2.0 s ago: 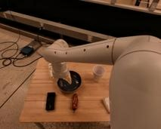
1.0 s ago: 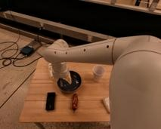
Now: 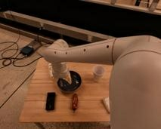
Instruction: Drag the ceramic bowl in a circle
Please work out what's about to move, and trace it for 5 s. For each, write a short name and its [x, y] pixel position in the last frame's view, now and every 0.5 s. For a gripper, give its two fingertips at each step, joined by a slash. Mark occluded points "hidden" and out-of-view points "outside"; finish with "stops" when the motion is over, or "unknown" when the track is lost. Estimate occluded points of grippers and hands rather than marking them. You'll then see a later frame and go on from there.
black ceramic bowl: [69, 82] [69, 82] [69, 82] [69, 82] [70, 82] [71, 83] [73, 83] [73, 81] [68, 79] [62, 83] [66, 88]
robot's right gripper: [56, 84]/[72, 83] [61, 86]/[76, 84] [67, 88]/[81, 87] [73, 89]/[86, 90] [74, 89]/[87, 91] [79, 89]/[84, 90] [84, 88]/[85, 88] [86, 84]/[86, 84] [80, 81]/[81, 81] [72, 83]/[73, 83] [76, 88]/[77, 88]

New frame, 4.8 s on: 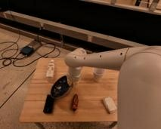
black ceramic bowl: [62, 87] [71, 89] [76, 86] [78, 81] [71, 79] [63, 79] [62, 84] [70, 87] [74, 85] [73, 81] [70, 79]
robot's right gripper: [73, 86]/[74, 87] [83, 90]/[84, 90] [89, 89]/[90, 89] [89, 85]/[90, 86] [82, 81]/[83, 82] [73, 82]/[74, 82] [72, 86]/[73, 86] [83, 90]/[84, 90] [87, 88]/[88, 88] [84, 85]/[85, 85] [80, 84]/[83, 84]

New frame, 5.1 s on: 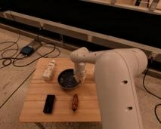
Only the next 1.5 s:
robot's right gripper: [79, 83]/[83, 84] [74, 81]/[87, 84] [73, 81]/[88, 84] [73, 78]/[88, 80]

